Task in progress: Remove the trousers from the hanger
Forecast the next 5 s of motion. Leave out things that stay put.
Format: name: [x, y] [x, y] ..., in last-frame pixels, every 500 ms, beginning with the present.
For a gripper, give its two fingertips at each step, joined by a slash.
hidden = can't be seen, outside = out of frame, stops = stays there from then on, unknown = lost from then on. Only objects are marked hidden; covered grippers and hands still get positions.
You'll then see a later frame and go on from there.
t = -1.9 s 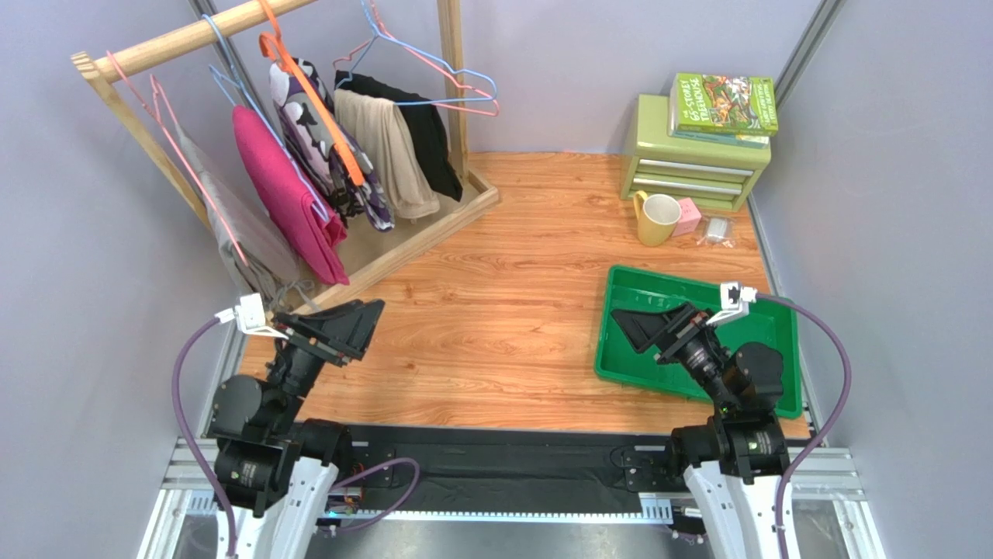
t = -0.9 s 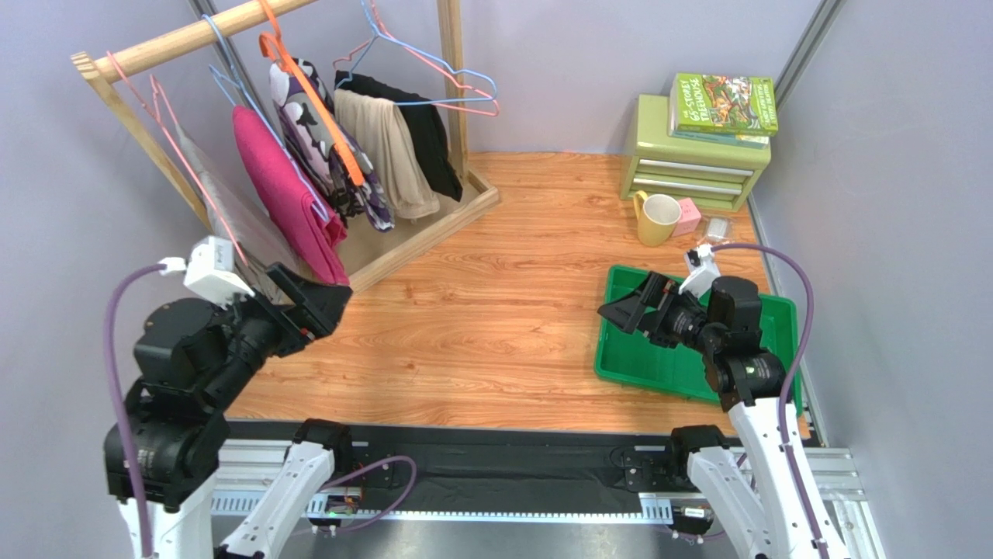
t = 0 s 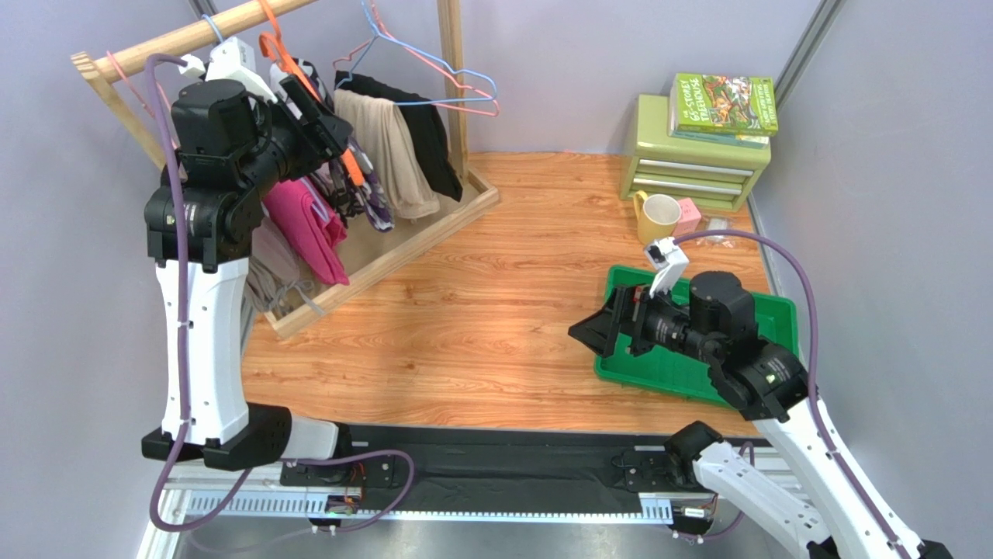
orange plastic hanger: [310, 96] [310, 96] [312, 96] [316, 94] [316, 97] [305, 97] [298, 104] [296, 155] [307, 241] [309, 271] [309, 276]
purple camouflage trousers: [329, 148] [329, 148] [332, 148] [329, 135] [338, 145] [336, 158] [335, 156] [338, 192] [353, 283] [353, 314] [355, 319]
robot's left gripper: [312, 145]/[346, 126] [292, 113]/[321, 95] [307, 96]/[318, 87] [324, 88]/[324, 88] [324, 86]/[324, 86] [311, 82]/[311, 82] [303, 78]/[303, 78] [298, 133]/[298, 133] [316, 238]/[316, 238] [312, 264]/[312, 264] [317, 263]/[317, 263]
robot's right gripper: [570, 330]/[602, 321] [582, 327]/[616, 318] [588, 327]/[622, 319] [589, 326]/[622, 321] [587, 324]/[620, 320] [586, 324]/[619, 320] [579, 322]/[613, 318] [556, 339]/[590, 328] [451, 375]/[490, 336] [362, 356]/[403, 314] [336, 370]/[368, 324]

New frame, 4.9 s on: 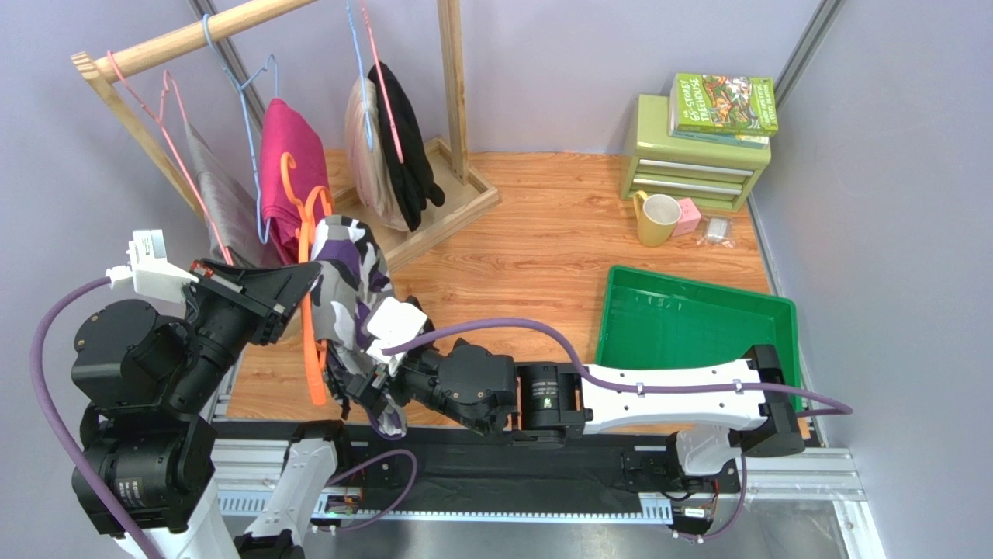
orange plastic hanger: [309, 276] [311, 275] [311, 271] [312, 271] [313, 267] [313, 264] [316, 262] [321, 261] [324, 257] [324, 249] [314, 247]
purple camouflage trousers: [355, 320] [355, 315] [359, 305] [365, 299] [366, 289] [366, 282] [368, 279] [372, 280] [377, 261] [381, 233] [388, 224]
robot's left gripper: [316, 263]/[316, 263] [319, 264]/[319, 264] [318, 262]/[318, 262] [320, 263]/[320, 263] [319, 259]/[319, 259] [318, 257]/[318, 257] [324, 261]/[324, 261] [332, 255]/[332, 255] [333, 251]/[333, 251] [332, 246]/[332, 246] [324, 245]/[324, 245]
robot's right gripper: [338, 369]/[371, 323] [335, 352]/[367, 314] [338, 333]/[372, 302] [347, 327]/[385, 294] [349, 312]/[386, 283] [350, 291]/[363, 282] [357, 290]/[365, 284] [355, 268]/[364, 263] [372, 236]/[382, 231] [385, 205]/[396, 199] [396, 199]/[408, 193]

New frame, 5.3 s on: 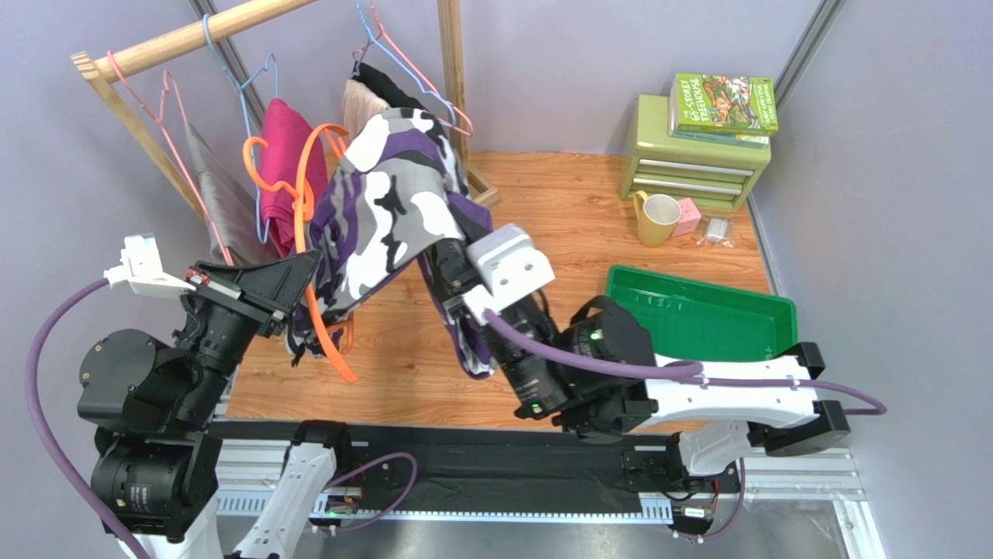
orange plastic hanger: [306, 248] [313, 272] [312, 275] [313, 272] [316, 270] [320, 270] [324, 274] [321, 272] [323, 265] [323, 256] [323, 250]
purple camouflage trousers: [394, 227] [563, 179] [590, 254] [583, 274] [689, 310] [721, 351] [677, 340] [666, 340] [658, 340] stops
robot's left gripper: [315, 250]/[315, 250] [322, 269]/[322, 269] [319, 269]/[319, 269] [322, 266]/[322, 266] [324, 265]/[324, 265] [332, 264]/[332, 264] [332, 265]/[332, 265] [331, 264]/[331, 264] [334, 260]/[334, 260] [330, 250]/[330, 250] [332, 248]/[332, 248]
robot's right gripper: [439, 208]/[450, 202] [619, 97]/[631, 96] [609, 202]/[620, 200] [615, 214]/[625, 213] [771, 238]/[780, 242] [722, 281]/[731, 283] [628, 282]/[634, 281] [613, 280]/[662, 278] [547, 285]/[597, 269] [352, 338]/[387, 290] [336, 333]/[359, 304]

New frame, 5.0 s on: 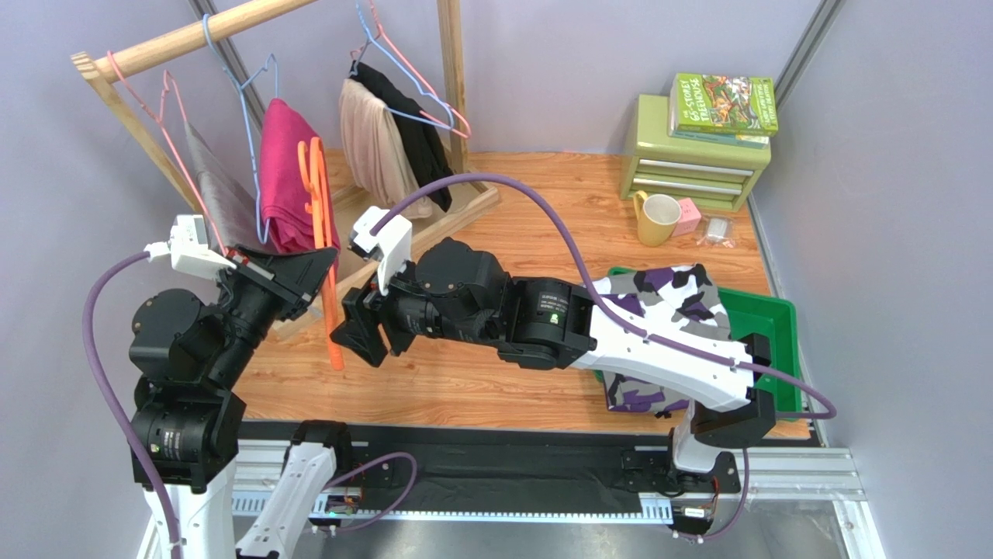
orange plastic hanger: [323, 250] [323, 253] [324, 256] [332, 251] [337, 245] [321, 205] [304, 114] [304, 88] [325, 83] [332, 87] [318, 90]
robot's left gripper: [332, 249]/[332, 249] [333, 258]/[333, 258] [337, 258]/[337, 258] [341, 256]/[341, 256] [352, 252]/[352, 252] [327, 198]/[327, 198] [312, 101]/[312, 101] [308, 73]/[308, 73] [330, 75]/[330, 75] [322, 108]/[337, 80] [307, 180]/[340, 163]
robot's right gripper: [334, 333]/[357, 304] [310, 348]/[330, 320] [326, 337]/[330, 331] [335, 330]/[335, 330] [346, 324]/[346, 323] [469, 300]/[485, 286] [560, 323]/[576, 311] [573, 323]/[590, 313] [560, 329]/[578, 319] [553, 334]/[571, 324] [537, 340]/[556, 330]

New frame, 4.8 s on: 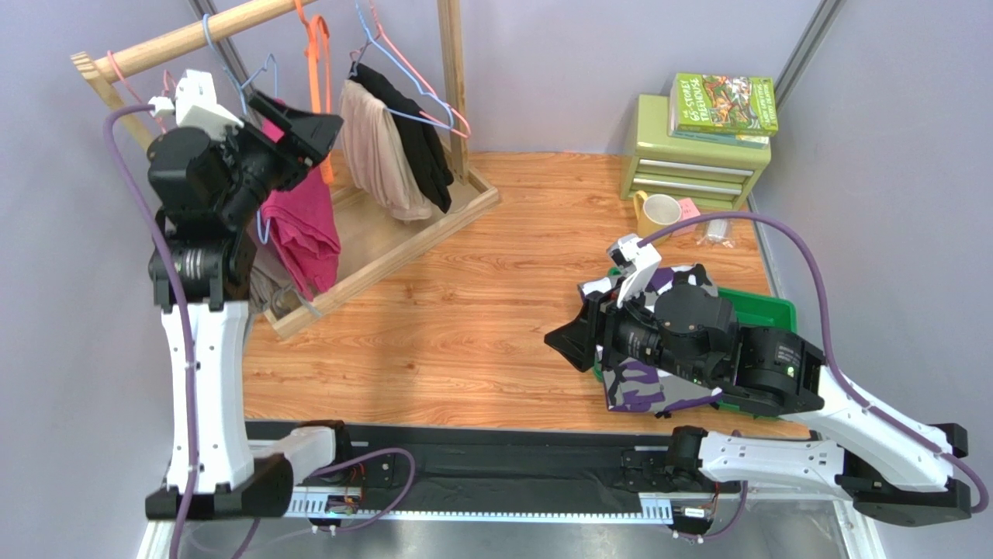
robot's left gripper: [310, 143]/[337, 118] [282, 221]/[326, 204] [238, 213]/[293, 192] [246, 203]/[296, 184] [264, 196]/[291, 184] [289, 183]/[297, 176] [287, 172]/[295, 165] [289, 169]/[307, 151] [290, 148]/[302, 130] [297, 123]/[297, 123] [289, 134]/[289, 134]
robot's right gripper: [546, 338]/[565, 327] [521, 350]/[540, 339] [516, 354]/[534, 343] [515, 357]/[534, 344] [515, 358]/[534, 345] [512, 358]/[531, 345] [509, 362]/[528, 349] [508, 366]/[526, 352] [505, 368]/[524, 354] [504, 370]/[523, 356] [497, 378]/[515, 363]

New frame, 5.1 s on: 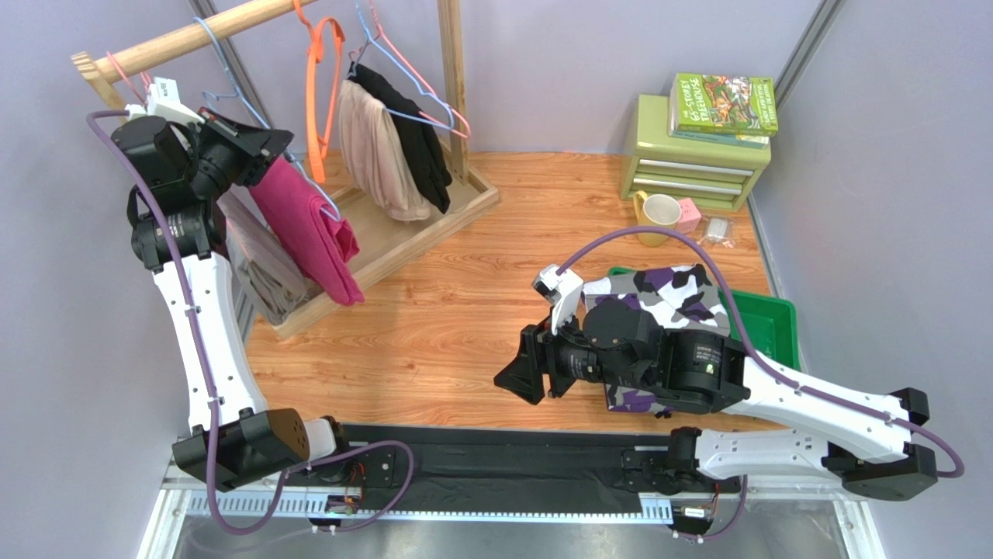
orange plastic hanger: [321, 92] [324, 89] [324, 88] [333, 82] [329, 74] [341, 75] [331, 82] [329, 89] [336, 82] [332, 75] [329, 71]
magenta trousers: [303, 213] [298, 176] [311, 228] [335, 290] [330, 305] [347, 292] [357, 286] [359, 285] [363, 281] stops
blue wire hanger: [270, 132] [268, 118] [275, 152] [297, 202] [299, 221] [305, 229] stops
robot's left gripper: [290, 134]/[290, 134] [282, 112]/[282, 112] [288, 152]/[288, 152] [311, 212]/[311, 212] [309, 218]/[309, 218] [306, 221]/[306, 221] [311, 222]/[311, 222] stops
robot's right gripper: [496, 380]/[514, 365] [492, 381]/[511, 365] [487, 383]/[506, 367] [475, 367]/[497, 346] [371, 348]/[406, 298] [328, 351]/[357, 292] [347, 333]/[376, 282] [331, 318]/[361, 265] [322, 309]/[353, 257] [347, 311]/[378, 260] [340, 306]/[373, 255]

